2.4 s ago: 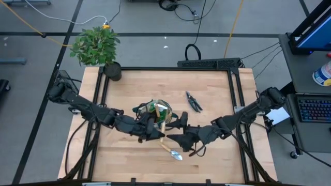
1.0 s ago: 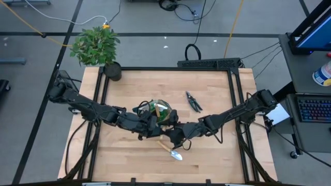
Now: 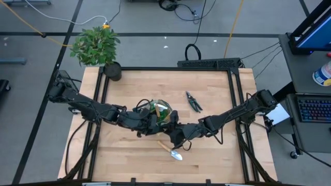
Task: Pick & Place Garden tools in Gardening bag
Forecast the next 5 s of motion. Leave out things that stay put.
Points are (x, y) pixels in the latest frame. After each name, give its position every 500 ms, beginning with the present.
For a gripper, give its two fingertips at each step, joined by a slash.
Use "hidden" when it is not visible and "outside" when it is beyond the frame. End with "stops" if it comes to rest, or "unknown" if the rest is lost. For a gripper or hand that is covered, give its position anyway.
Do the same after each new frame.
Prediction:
wooden-handled garden tool: (163, 127) (164, 126) (164, 126) (164, 126) (164, 126) (165, 126) (166, 125) (167, 124) (165, 117) (163, 110) (162, 105)
robot's left gripper: (163, 130)/(164, 129) (162, 127)/(166, 127) (162, 123)/(166, 127) (162, 122)/(166, 126) (162, 122)/(165, 125) (162, 116)/(167, 121) (156, 119)/(161, 130) (141, 129)/(146, 142) (136, 127)/(142, 139) (132, 122)/(139, 133) (141, 125)/(144, 136)
robot's right gripper: (160, 130)/(159, 128) (161, 128)/(161, 126) (162, 128)/(161, 126) (162, 129)/(161, 127) (162, 129)/(162, 127) (164, 134)/(163, 132) (168, 135)/(168, 133) (162, 124)/(162, 121) (155, 110)/(155, 107) (154, 105)/(154, 103) (154, 103)/(154, 101)

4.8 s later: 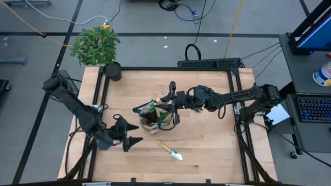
wooden-handled garden tool: (162, 105) (161, 105) (159, 104) (157, 105) (155, 107) (154, 108) (155, 110) (155, 110) (157, 108) stops
robot's left gripper: (139, 127)/(143, 138) (140, 119)/(141, 130) (135, 117)/(134, 128) (135, 120)/(133, 130) (135, 122)/(132, 132) (135, 122)/(133, 131) (134, 129)/(127, 140) stops
robot's right gripper: (154, 104)/(154, 102) (152, 104)/(152, 101) (150, 103)/(150, 101) (147, 105)/(147, 103) (146, 107)/(146, 105) (146, 108)/(146, 106) (147, 110)/(146, 108) (147, 111)/(147, 109) (149, 105)/(149, 103) stops

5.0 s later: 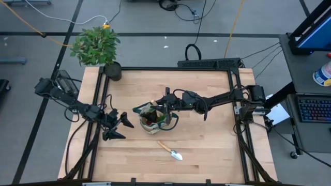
wooden-handled garden tool: (158, 108) (159, 109) (160, 110) (160, 110) (164, 113) (167, 114) stops
robot's left gripper: (134, 128)/(125, 138) (134, 128)/(125, 138) (134, 128)/(125, 138) (134, 128)/(125, 138) (134, 128)/(125, 138) (134, 128)/(126, 139) (134, 128)/(126, 138) (133, 128)/(124, 139) (132, 132)/(122, 142) (131, 130)/(121, 141) (128, 130)/(118, 140)
robot's right gripper: (150, 106)/(151, 104) (150, 106)/(151, 104) (151, 104)/(151, 102) (151, 103)/(151, 103) (151, 110)/(151, 110) (158, 130)/(158, 130) (171, 145)/(171, 145) (176, 149)/(176, 148) (177, 148)/(176, 145) (180, 151)/(178, 146) (174, 151)/(173, 146)

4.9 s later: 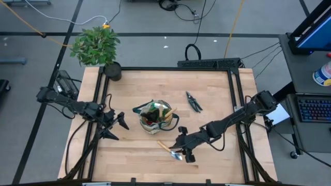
robot's right gripper: (175, 152)/(174, 147) (173, 149)/(173, 143) (169, 150)/(169, 144) (168, 151)/(169, 145) (168, 150)/(168, 145) (165, 152)/(166, 144) (163, 148)/(165, 140) (161, 151)/(163, 143) (160, 152)/(162, 144) (162, 147)/(162, 145) (162, 148)/(162, 146)

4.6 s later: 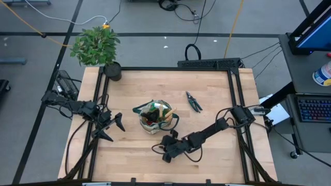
silver trowel with wooden handle: (170, 148) (169, 149) (164, 147) (157, 138) (155, 119) (153, 111) (154, 106) (158, 108) (162, 104) (161, 107) (159, 108)
robot's right gripper: (162, 147)/(162, 145) (162, 150)/(163, 148) (156, 151)/(156, 149) (147, 144)/(146, 142) (149, 121)/(147, 119) (147, 108)/(146, 106) (146, 103)/(145, 101) (152, 103)/(152, 101) (156, 100)/(156, 98) (154, 103)/(154, 101) (154, 104)/(154, 102)

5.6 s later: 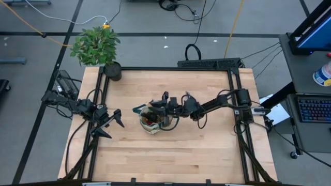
robot's right gripper: (149, 106)/(149, 104) (148, 105)/(148, 103) (148, 107)/(148, 104) (147, 107)/(148, 104) (147, 108)/(148, 104) (149, 108)/(149, 103) (148, 98)/(148, 95) (143, 94)/(143, 92) (150, 94)/(151, 92) (176, 86)/(177, 83) (193, 87)/(193, 85)

